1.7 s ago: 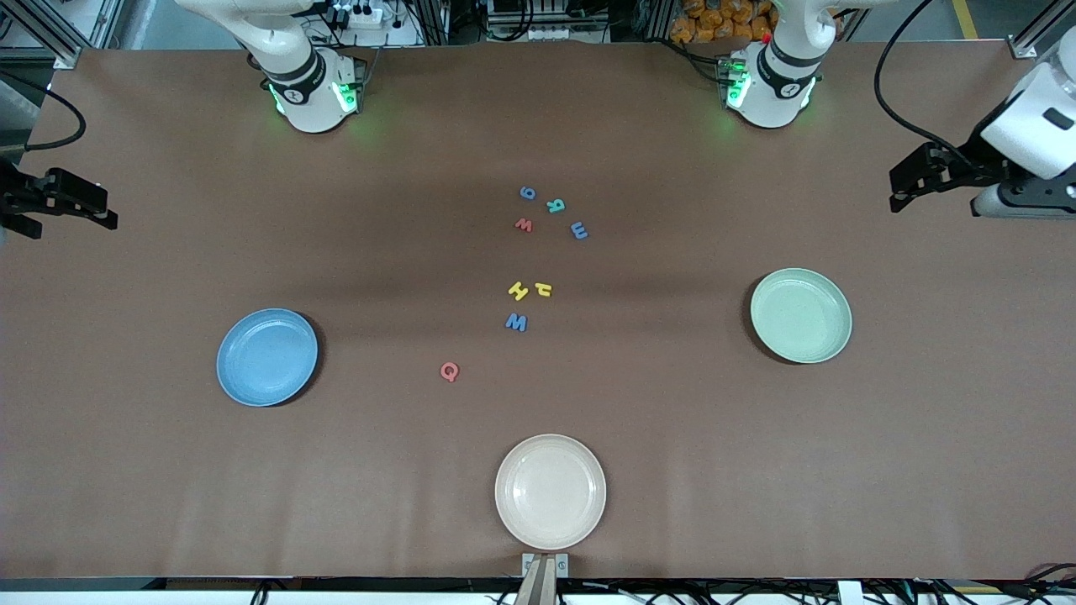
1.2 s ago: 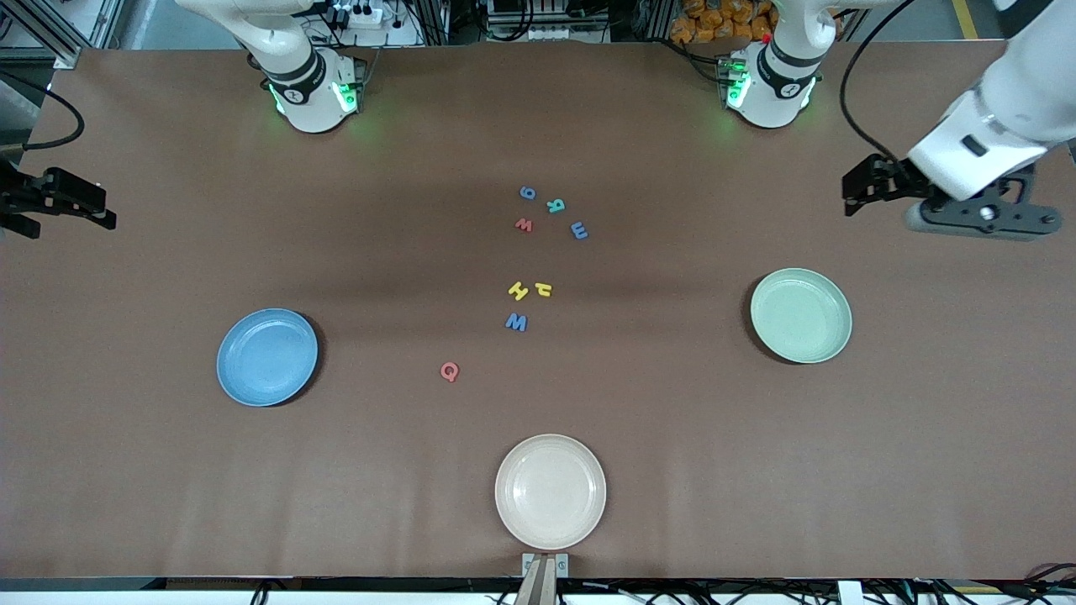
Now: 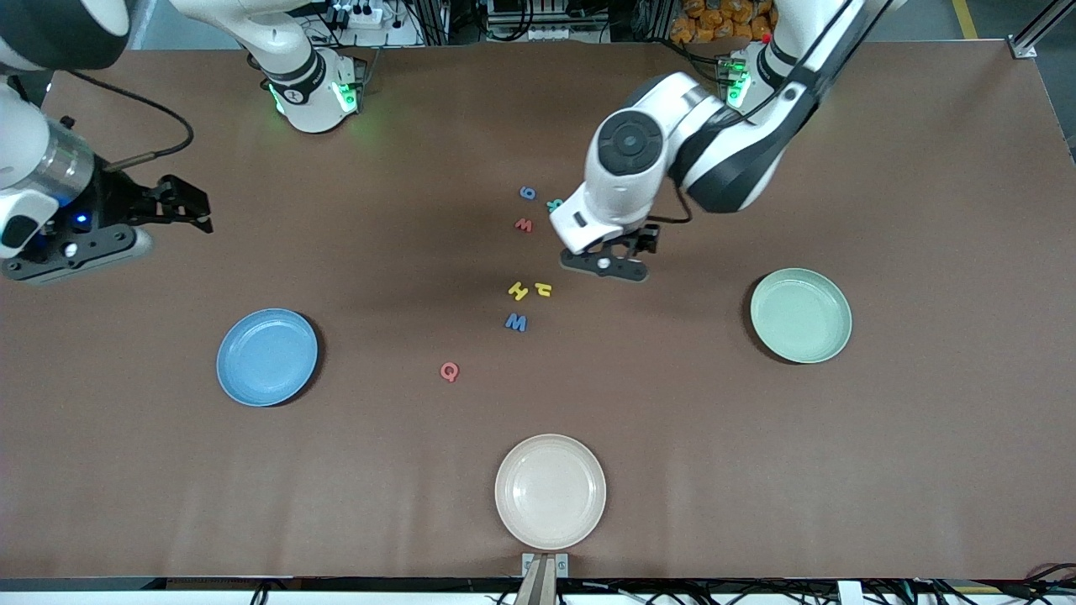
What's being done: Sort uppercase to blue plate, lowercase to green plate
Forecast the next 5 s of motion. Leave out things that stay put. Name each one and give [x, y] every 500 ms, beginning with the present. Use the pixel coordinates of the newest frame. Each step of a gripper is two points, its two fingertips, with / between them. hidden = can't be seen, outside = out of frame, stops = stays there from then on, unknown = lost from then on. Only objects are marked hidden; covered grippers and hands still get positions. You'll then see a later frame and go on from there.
robot's left gripper: [584, 240]/[634, 250] [544, 251]/[589, 257] [529, 269]/[574, 273] [530, 282]/[572, 285] [529, 282]/[569, 283] [530, 284]/[569, 286] [530, 285]/[568, 287] [531, 286]/[568, 288] stops
robot's right gripper: [140, 248]/[207, 227] [100, 228]/[176, 206] [127, 334]/[189, 323] [199, 378]/[255, 364] [185, 382]/[241, 370] [187, 381]/[243, 368] [192, 378]/[248, 365] [194, 378]/[250, 364] stops

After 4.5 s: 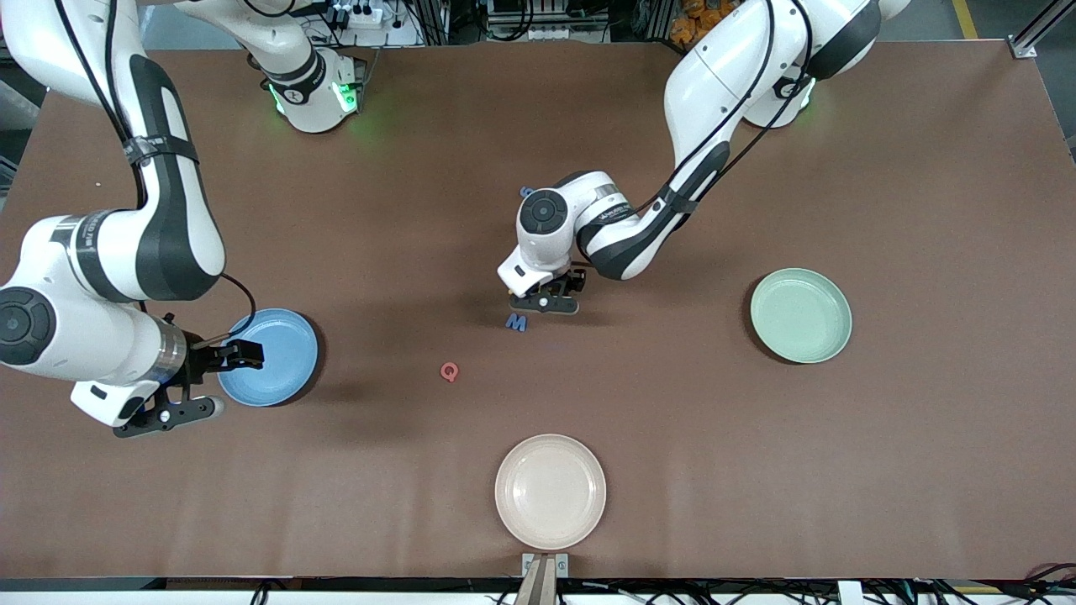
robot's left gripper: [533, 289]/[564, 291] [534, 290]/[560, 292] [536, 291]/[557, 292] [539, 292]/[553, 293] [543, 298]/[557, 299] [567, 319]/[582, 319] [653, 325]/[670, 328] [774, 326]/[790, 333] [826, 312]/[840, 320] [796, 299]/[811, 307] [799, 313]/[843, 338]
robot's right gripper: [203, 377]/[258, 363] [203, 377]/[258, 363] [206, 377]/[261, 363] [206, 377]/[261, 363] [213, 375]/[268, 363] [245, 370]/[301, 362] [303, 363]/[357, 361] [327, 365]/[377, 368] [359, 371]/[408, 374] [396, 376]/[441, 384] [423, 372]/[466, 381]

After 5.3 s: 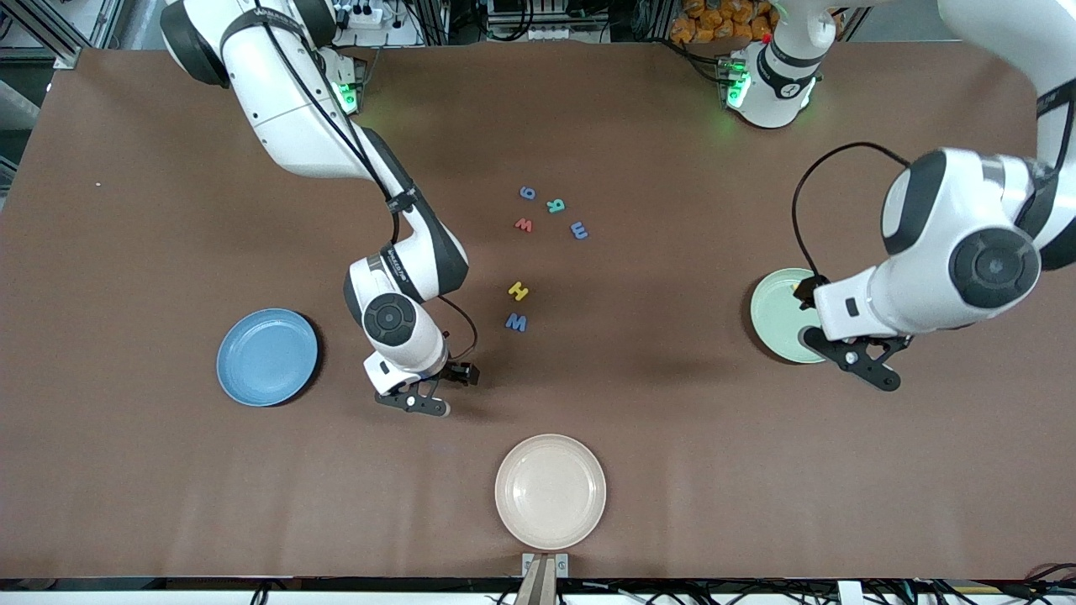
robot's left gripper: [806, 306]/[858, 336] [700, 256]/[757, 276] [588, 226]/[640, 229] [554, 224]/[598, 218] [555, 231]/[593, 221] [558, 235]/[593, 221] [561, 234]/[590, 223] [566, 232]/[586, 225] [570, 231]/[581, 227] [584, 251]/[596, 247] [678, 284]/[692, 282]
robot's right gripper: [422, 372]/[465, 381] [425, 373]/[467, 382] [431, 370]/[472, 377] [439, 374]/[464, 378] [443, 376]/[459, 379] [391, 384]/[409, 386] [333, 385]/[351, 384] [274, 367]/[292, 365] [234, 363]/[262, 358] [228, 364]/[276, 355] [266, 358]/[313, 354]

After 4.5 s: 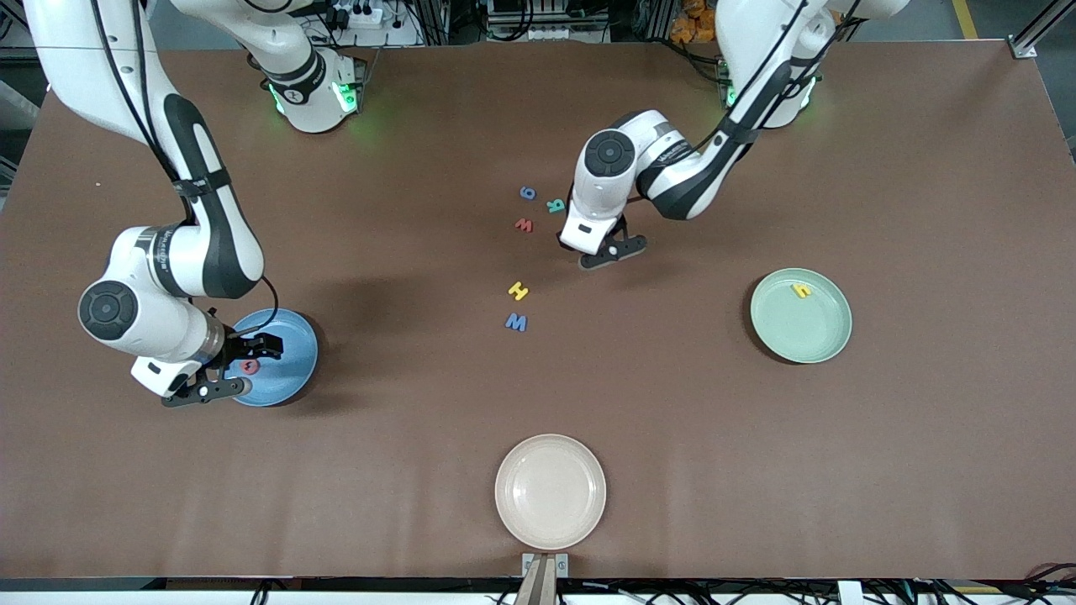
blue uppercase letter M: [516, 323] [516, 323] [516, 323] [516, 323] [516, 323] [516, 323] [516, 323] [516, 323] [516, 323] [513, 327] [479, 365]
robot's left gripper: [580, 249]/[592, 245] [666, 282]/[680, 280] [798, 302]/[813, 304] [797, 292]/[813, 295] [799, 293]/[849, 303] [789, 269]/[847, 280] [685, 231]/[742, 238] [604, 188]/[659, 190] [582, 186]/[634, 188] [574, 187]/[625, 191] [557, 189]/[607, 193]
robot's right gripper: [228, 364]/[275, 355] [260, 359]/[307, 355] [325, 346]/[372, 350] [426, 325]/[469, 339] [475, 326]/[515, 345] [497, 313]/[535, 331] [500, 318]/[538, 336] [506, 317]/[543, 334] [521, 324]/[538, 331] [519, 329]/[537, 335] [457, 366]/[476, 372]

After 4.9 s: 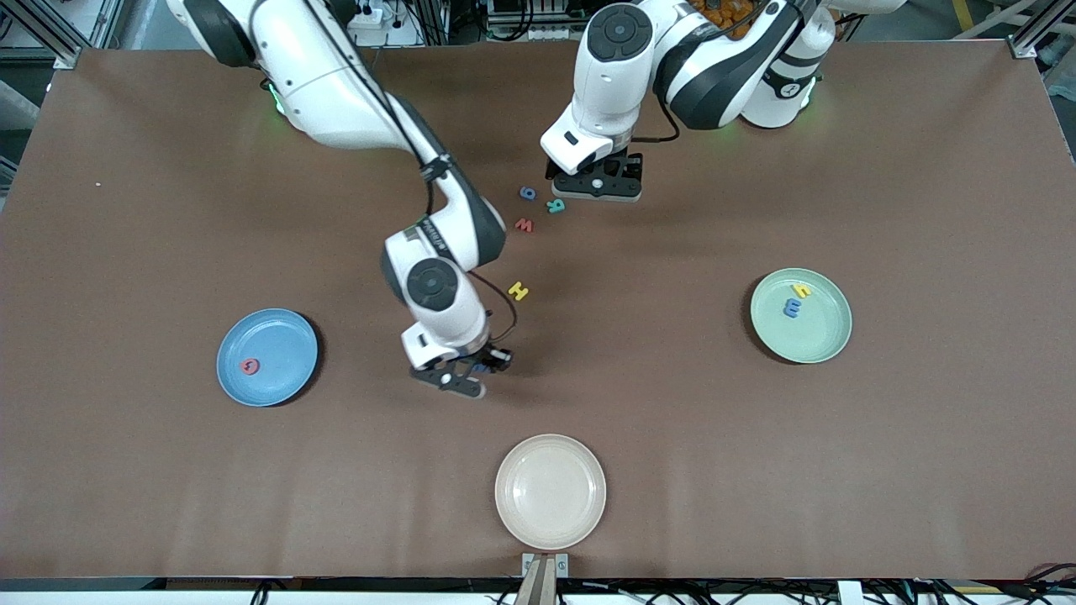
blue uppercase letter M: [479, 365] hidden hidden hidden hidden [272, 380] stops
robot's left gripper: [563, 189]/[613, 193] [533, 192]/[581, 200] [509, 197]/[554, 206] [502, 217]/[544, 223] [499, 219]/[540, 226] [502, 217]/[539, 225] [505, 220]/[539, 227] [506, 222]/[537, 227] [507, 222]/[534, 227] [512, 224]/[528, 227] [513, 230]/[528, 232]
robot's right gripper: [471, 362]/[491, 368] [366, 375]/[388, 378] [288, 375]/[311, 376] [249, 370]/[271, 367] [234, 368]/[274, 363] stops

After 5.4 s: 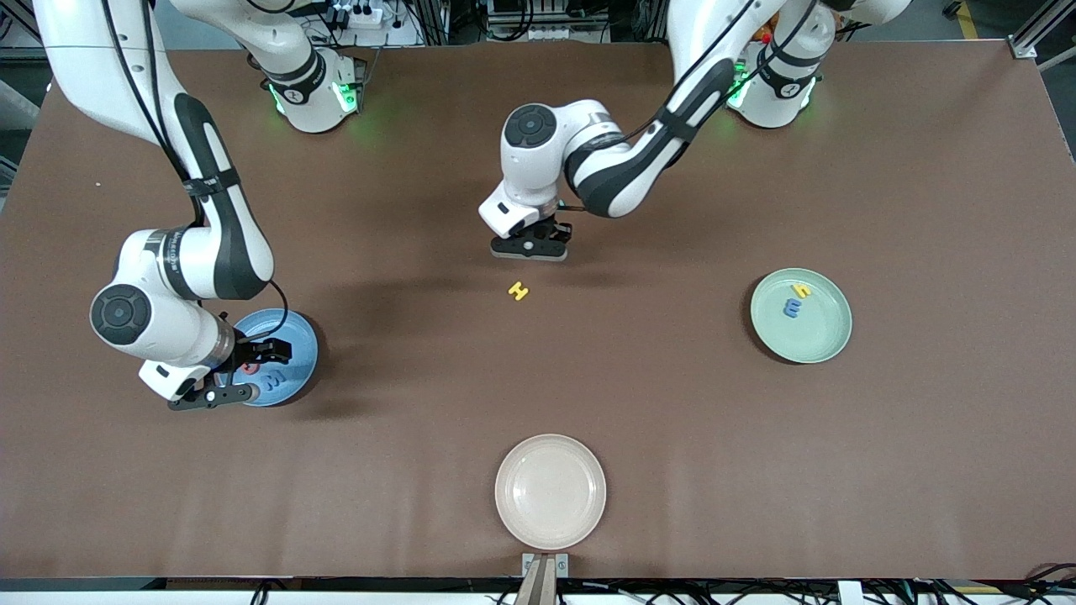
robot's left gripper: [524, 252]/[542, 254] [608, 284]/[629, 286] [738, 308]/[758, 312] [774, 310]/[793, 313] [769, 312]/[800, 317] [774, 320]/[823, 329] [791, 309]/[844, 321] [779, 286]/[837, 302] [827, 273]/[893, 287] [867, 256]/[940, 268] [878, 248]/[951, 259]
robot's right gripper: [235, 367]/[283, 359] [301, 348]/[349, 348] [394, 312]/[440, 321] [448, 278]/[491, 294] [494, 240]/[532, 263] [523, 218]/[553, 247] [538, 196]/[558, 228] [551, 173]/[569, 205] [548, 174]/[565, 205] [547, 187]/[564, 219] [548, 189]/[564, 220]

